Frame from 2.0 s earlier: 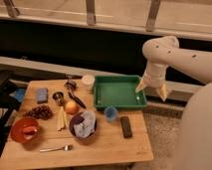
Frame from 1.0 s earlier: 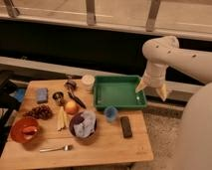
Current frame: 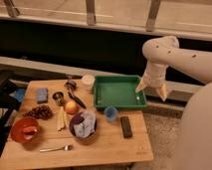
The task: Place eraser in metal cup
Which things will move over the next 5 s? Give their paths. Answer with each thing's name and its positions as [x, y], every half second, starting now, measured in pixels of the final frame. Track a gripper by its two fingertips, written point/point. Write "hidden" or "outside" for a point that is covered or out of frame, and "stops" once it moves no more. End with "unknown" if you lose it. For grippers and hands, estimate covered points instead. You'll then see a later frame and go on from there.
dark rectangular eraser: [126, 127] [126, 127] [126, 127] [126, 127] [126, 127] [126, 127] [126, 127] [126, 127] [128, 128] [134, 122] [142, 105]
robot's right gripper: [140, 92]/[165, 100] [135, 93]/[161, 97] [129, 102]/[153, 104] [127, 106]/[151, 108] [125, 112]/[148, 115] [122, 117]/[144, 122] [120, 121]/[142, 125] [120, 123]/[139, 127] [126, 125]/[131, 126] [135, 121]/[136, 121] [144, 102]/[146, 102]

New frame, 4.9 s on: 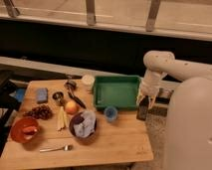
dark rectangular eraser: [143, 108] [137, 92] [136, 89] [125, 87] [105, 75] [93, 69] [92, 71] [75, 75] [55, 75] [53, 75] [52, 82]
robot's right gripper: [144, 106]/[145, 107] [137, 86]/[138, 86] [137, 86]/[139, 86] [128, 86]/[130, 86] [107, 73]/[109, 73] [93, 65]/[94, 65] [94, 67]/[96, 67] [76, 70]/[77, 71] [57, 71]/[59, 71] [54, 71]/[56, 71] [53, 78]/[55, 78]

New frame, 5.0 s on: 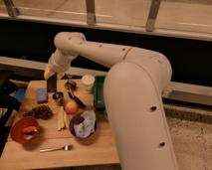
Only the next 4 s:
dark rectangular eraser: [52, 82] [52, 83] [52, 83] [53, 84] [55, 85] [54, 86] [54, 89] [55, 91] [56, 92]
robot's right gripper: [53, 78]/[55, 78] [51, 81]/[52, 81] [52, 78]/[54, 78] [52, 80]/[53, 80] [53, 80]/[54, 80] [53, 80]/[54, 80] [51, 82]/[52, 82] [52, 86]/[53, 85] [48, 89]/[60, 83]

